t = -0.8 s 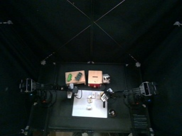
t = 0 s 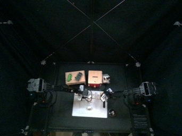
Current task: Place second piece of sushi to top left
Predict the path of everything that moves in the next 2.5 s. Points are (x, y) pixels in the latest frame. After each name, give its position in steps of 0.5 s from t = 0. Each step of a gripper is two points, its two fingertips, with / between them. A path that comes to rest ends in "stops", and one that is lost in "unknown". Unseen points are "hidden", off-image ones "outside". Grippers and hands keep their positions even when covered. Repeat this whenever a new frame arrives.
white sushi piece: (90, 97) (90, 97) (90, 97) (90, 97) (84, 97) (79, 97)
robot's left gripper: (89, 92)/(87, 99) (91, 94)/(91, 100) (91, 93)/(91, 99) (92, 94)/(92, 99) (88, 95)/(88, 99) (81, 96)/(80, 101)

